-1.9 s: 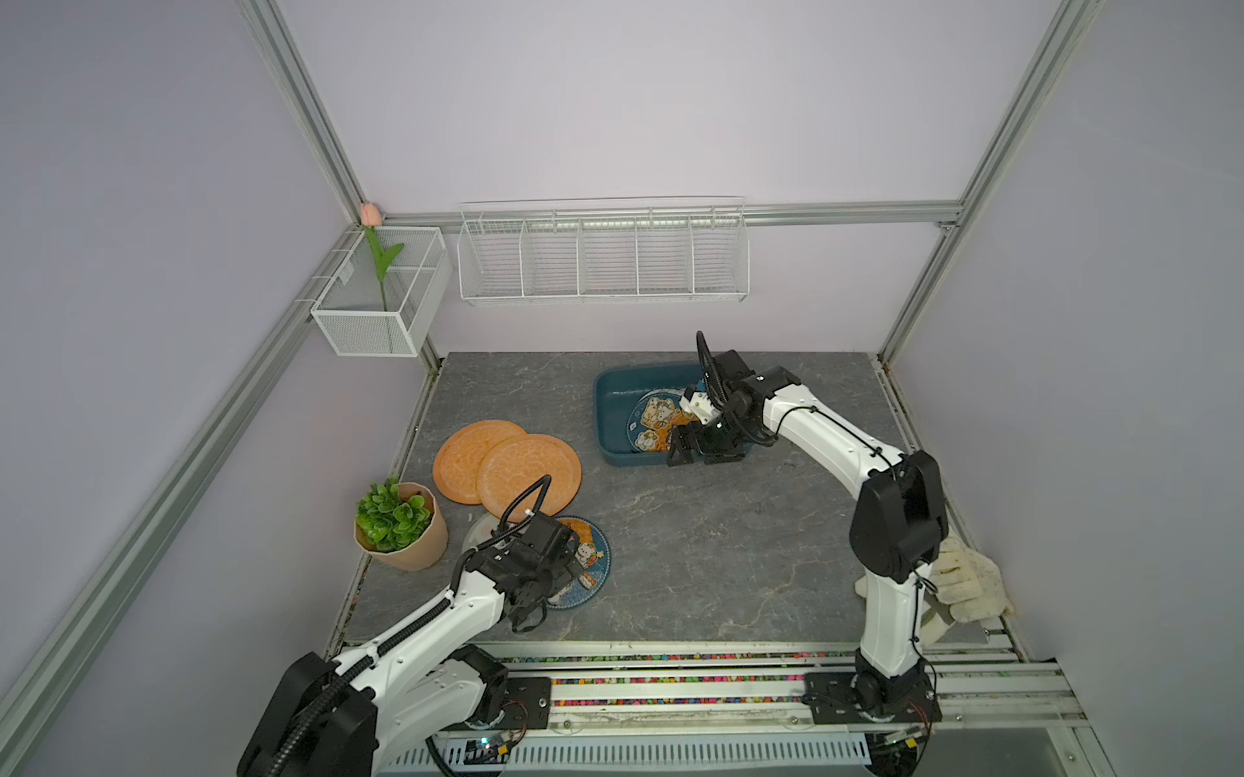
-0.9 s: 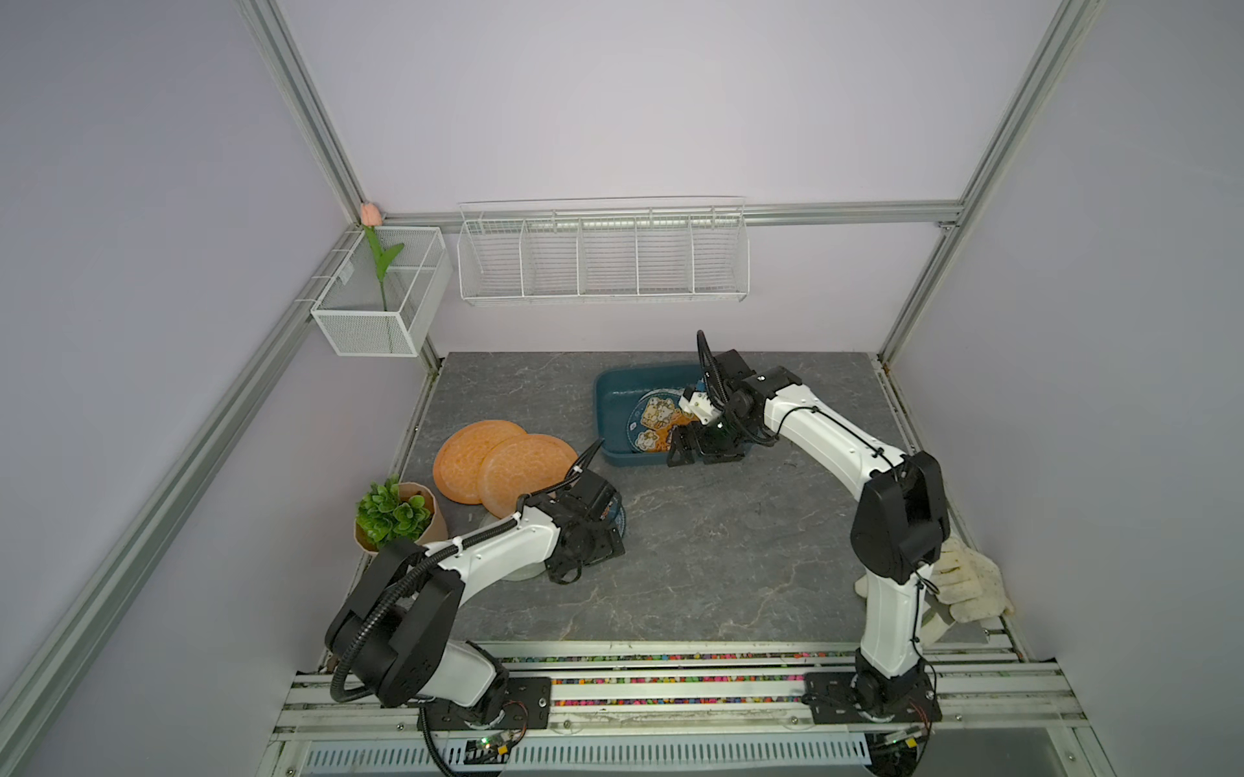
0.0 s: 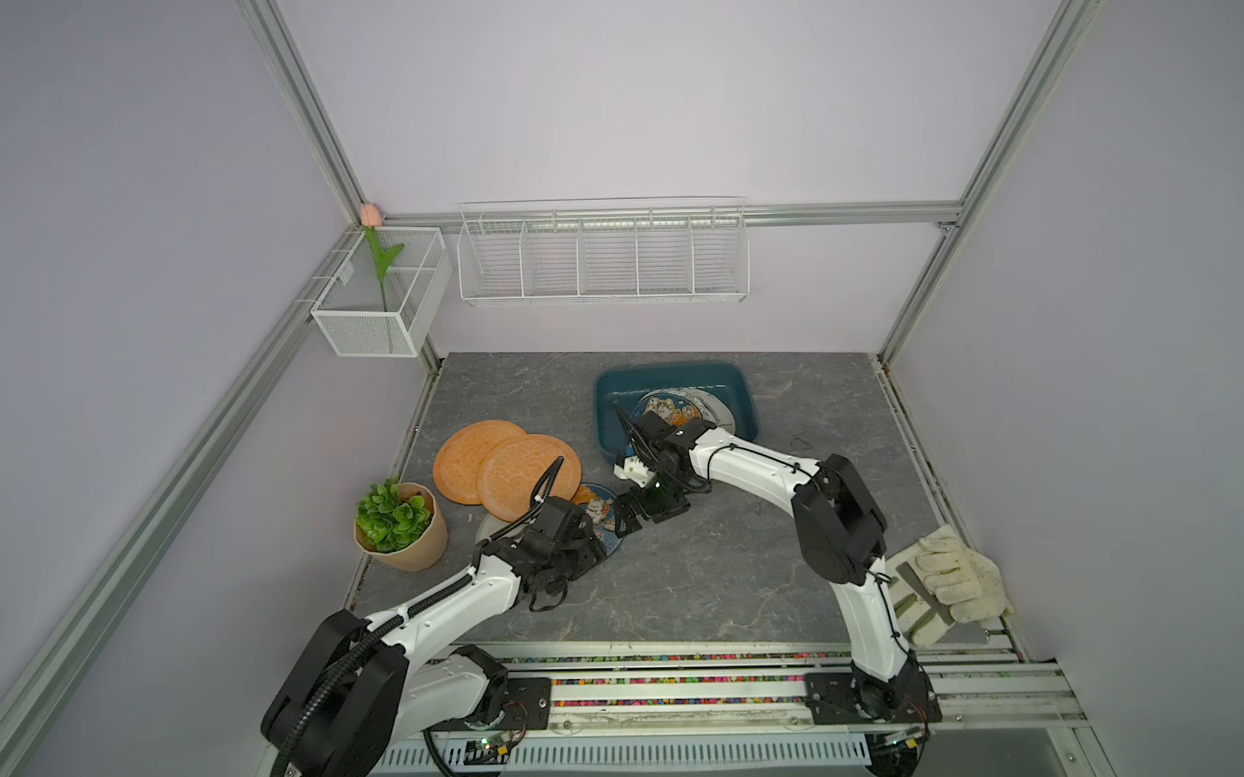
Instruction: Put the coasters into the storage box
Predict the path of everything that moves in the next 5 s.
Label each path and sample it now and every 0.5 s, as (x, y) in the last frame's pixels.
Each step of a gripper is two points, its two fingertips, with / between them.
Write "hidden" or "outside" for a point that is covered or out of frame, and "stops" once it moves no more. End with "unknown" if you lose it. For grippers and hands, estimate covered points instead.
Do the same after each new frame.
blue cartoon-print coaster: (583, 523) (583, 523) (583, 523) (582, 523) (591, 521) (622, 489) (634, 410) (661, 408) (669, 420) stops
robot's left gripper: (571, 570)/(602, 548) (570, 567)/(600, 546) (570, 566)/(598, 546) (570, 565)/(599, 546) (567, 569)/(602, 546) (566, 564)/(602, 540) (565, 559)/(603, 534) (562, 561)/(601, 535) (531, 556)/(571, 522) (488, 547)/(509, 524) (482, 548)/(492, 537)
robot's right gripper: (619, 534)/(655, 521) (605, 514)/(636, 503) (598, 515)/(624, 505) (605, 517)/(613, 514) (617, 517)/(619, 516) (640, 486)/(642, 486) (651, 411)/(652, 411) (671, 403)/(672, 403) (678, 404)/(709, 405) (682, 424)/(719, 425) (681, 425)/(717, 428)

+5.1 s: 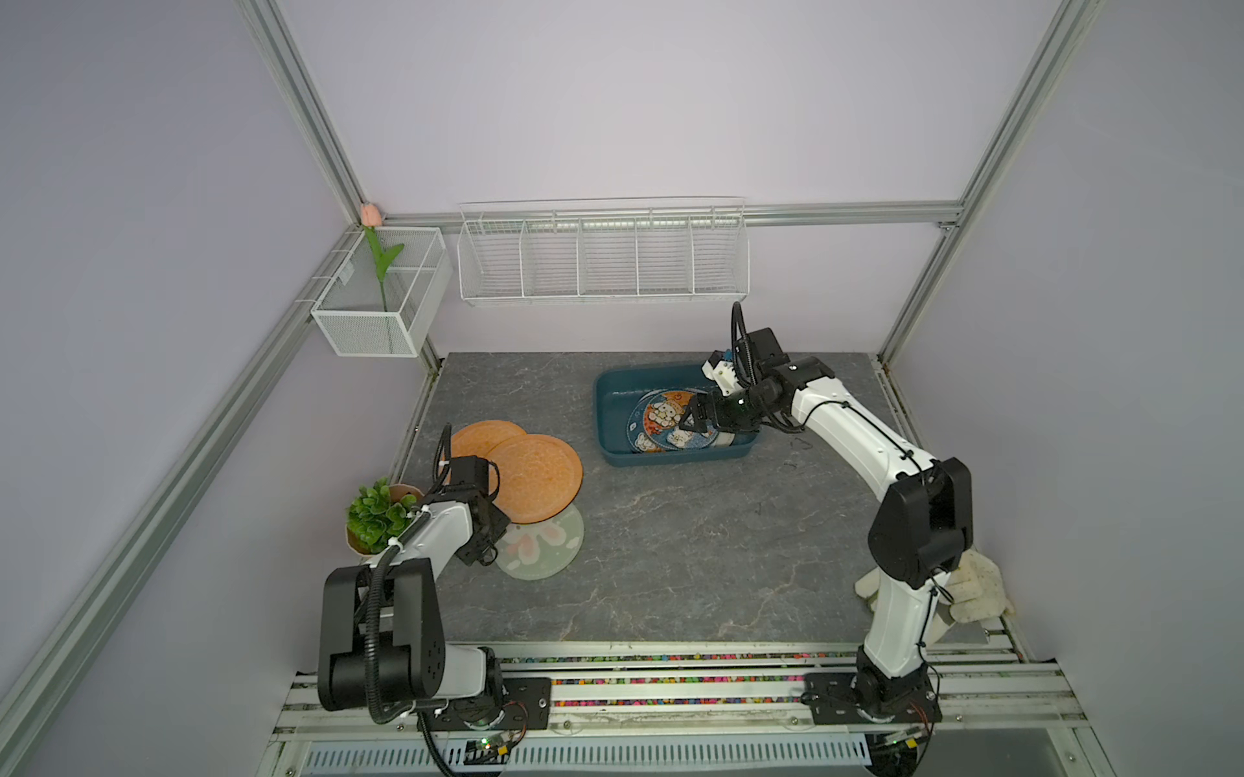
pale green bunny coaster: (538, 538) (538, 538) (553, 534) (590, 516) (602, 509) (603, 509) (603, 509) (602, 509) (602, 503) (612, 472) (623, 441)
robot's left gripper: (480, 547)/(491, 535) (481, 534)/(491, 524) (502, 534)/(513, 524) (552, 544)/(563, 537) (569, 555)/(587, 543) (558, 550)/(577, 536) (566, 540)/(582, 528) (568, 538)/(584, 527) (569, 537)/(584, 527) (565, 543)/(588, 526) (558, 553)/(587, 531)
robot's right gripper: (681, 426)/(717, 428) (682, 424)/(718, 426) (681, 424)/(717, 426) (680, 432)/(715, 434) (648, 469)/(685, 465) (628, 515)/(662, 507) (625, 509)/(656, 501) (615, 507)/(646, 500) (617, 508)/(632, 505) (629, 512)/(631, 512) (646, 478)/(648, 477)

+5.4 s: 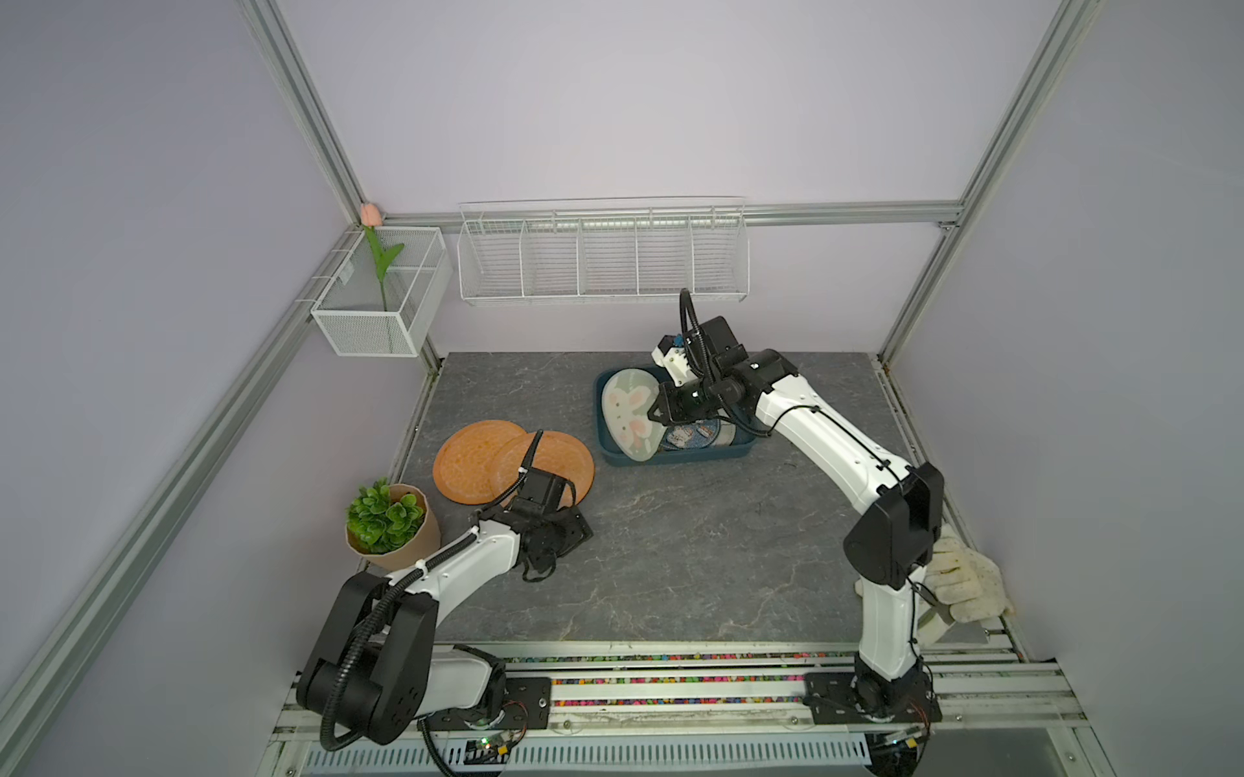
blue cartoon-print coaster: (684, 418) (684, 418) (684, 418) (685, 418) (698, 424) (713, 435) stops
pale green bunny coaster: (632, 414) (645, 416) (658, 419) (664, 420) (677, 428) (694, 437) stops
round orange coaster: (542, 474) (542, 474) (542, 474) (542, 474) (542, 474) (542, 474) (542, 474) (542, 474) (542, 474) (546, 471) (566, 457)
teal storage box: (674, 412) (674, 412) (674, 412) (675, 412) (689, 418) (707, 427) stops
robot's left gripper: (558, 553)/(588, 530) (556, 553)/(586, 530) (555, 553)/(586, 530) (555, 554)/(587, 530) (555, 555)/(587, 531) (551, 544)/(584, 519) (502, 467)/(537, 439) (500, 436)/(519, 424) (504, 433)/(521, 424) (509, 447)/(525, 439) (532, 467)/(551, 460)
robot's right gripper: (649, 417)/(651, 417) (662, 412)/(664, 413) (674, 419)/(704, 419) (703, 435)/(738, 434) (728, 441)/(764, 441) (745, 458)/(784, 460) (699, 454)/(743, 455) (670, 492)/(712, 491) (664, 494)/(705, 492) stops

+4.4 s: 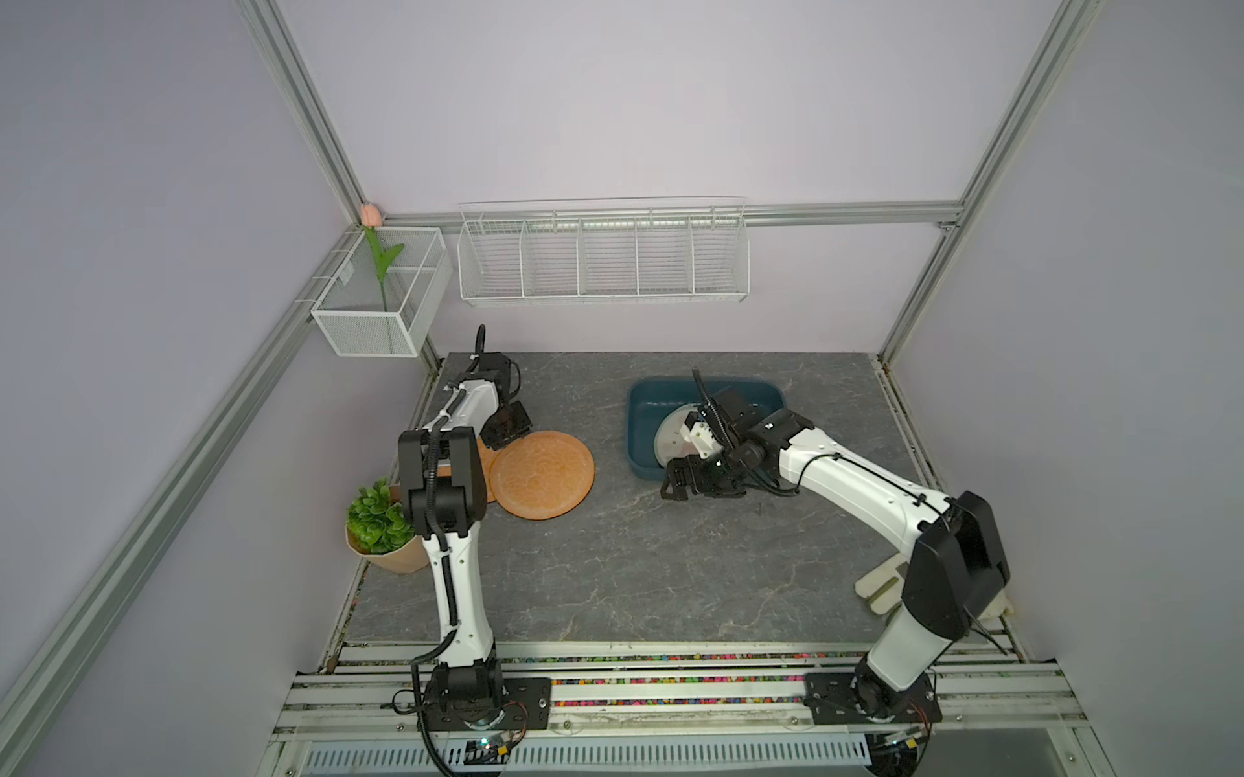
round orange coaster: (542, 474) (562, 460) (577, 449) (577, 449) (577, 449) (577, 449) (577, 449) (576, 468) (578, 504) (581, 538) (581, 538)
robot's left gripper: (508, 446)/(525, 437) (526, 461)/(544, 454) (529, 425)/(552, 416) (555, 402)/(575, 392) (570, 396)/(595, 384) (575, 399)/(600, 389) (576, 404)/(600, 395) (577, 419)/(602, 411) (573, 457)/(599, 450) (578, 484)/(610, 473) (535, 525)/(575, 505)
robot's right gripper: (663, 494)/(703, 493) (659, 493)/(700, 491) (663, 495)/(704, 494) (671, 493)/(712, 492) (675, 493)/(717, 492) (677, 492)/(719, 491) (679, 492)/(721, 491) (678, 490)/(721, 489) (678, 489)/(720, 488) (669, 495)/(711, 493) (648, 521)/(687, 516)

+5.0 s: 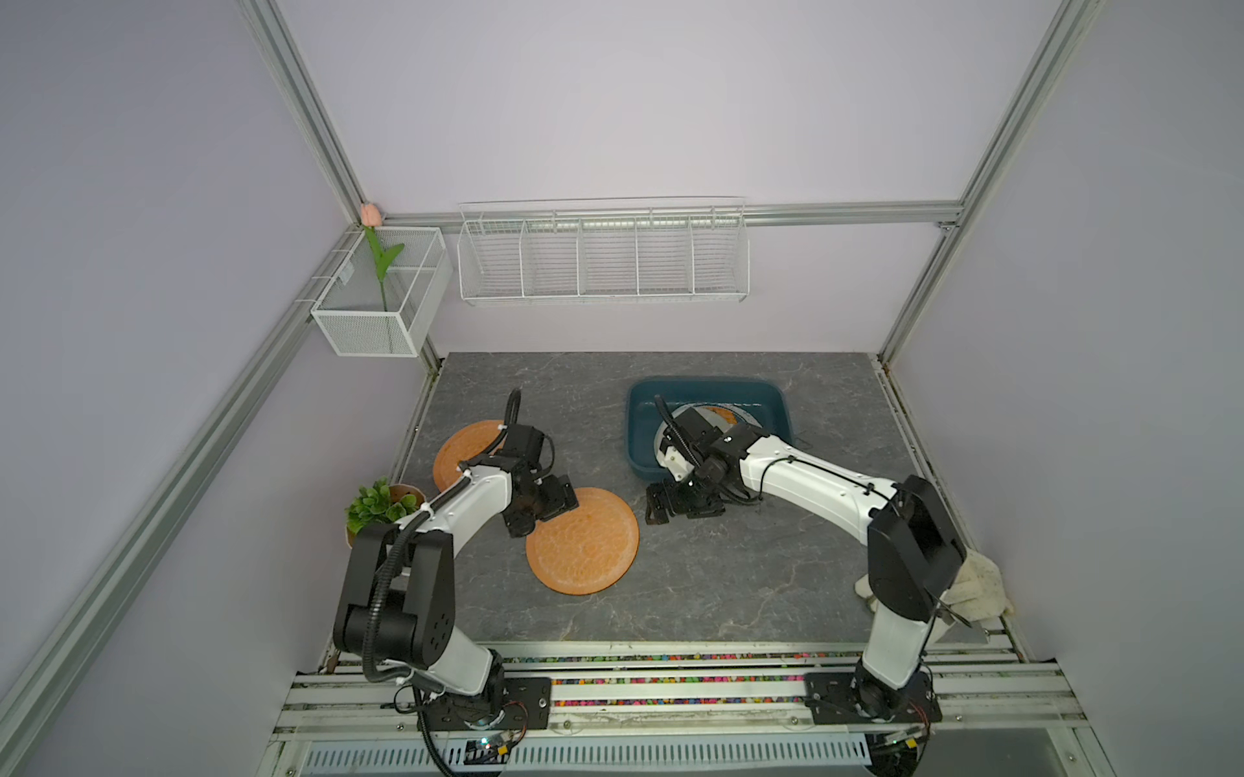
round orange coaster: (581, 538) (581, 538) (601, 538) (612, 537) (624, 537) (633, 536) (631, 535) (630, 537) (624, 540) (638, 481) (663, 450)
robot's left gripper: (535, 525)/(575, 505) (522, 542)/(563, 521) (546, 542)/(584, 529) (569, 541)/(605, 531) (578, 537)/(612, 528) (581, 537)/(613, 528) (583, 536)/(614, 527) (591, 537)/(610, 531) (598, 538)/(602, 537) (614, 477)/(617, 476) (654, 422)/(657, 421)
robot's right gripper: (648, 521)/(687, 516) (635, 527)/(673, 520) (635, 526)/(673, 518) (655, 543)/(697, 537) (650, 544)/(693, 539) (650, 543)/(689, 540) (647, 541)/(685, 539) (644, 540)/(681, 539) (650, 543)/(692, 543) (689, 510)/(725, 516) (708, 507)/(743, 516)

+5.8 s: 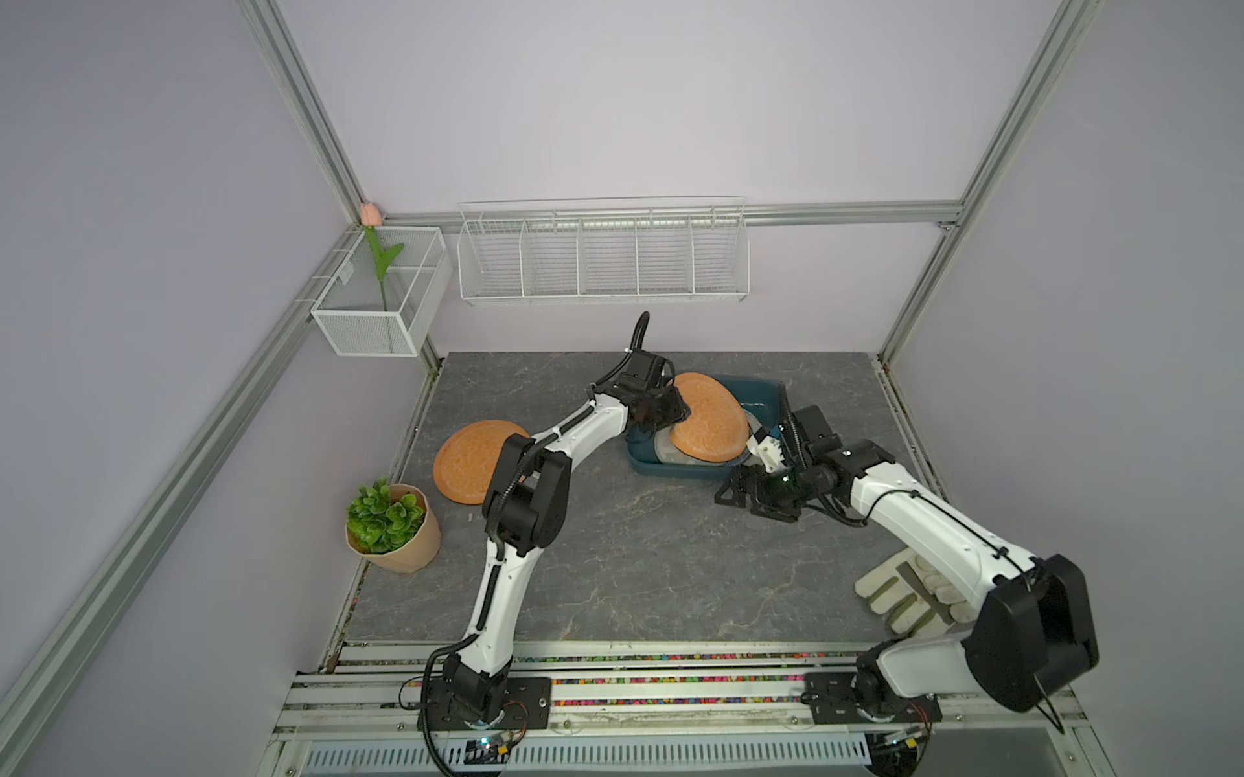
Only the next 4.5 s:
round orange coaster: (482, 460) (482, 460) (482, 460) (482, 460) (482, 460) (482, 460) (482, 460) (501, 464) (521, 467) (540, 470)
robot's left gripper: (678, 418)/(692, 412) (655, 426)/(684, 416) (581, 428)/(618, 412) (494, 456)/(529, 440) (452, 464)/(485, 445) (422, 463)/(452, 437) (415, 459)/(442, 429) (428, 453)/(455, 425) (448, 453)/(475, 427) (502, 450)/(532, 429)
robot's right gripper: (716, 500)/(751, 511) (716, 501)/(750, 512) (714, 501)/(748, 512) (709, 492)/(742, 503) (707, 484)/(740, 495) (704, 479)/(737, 490) stops

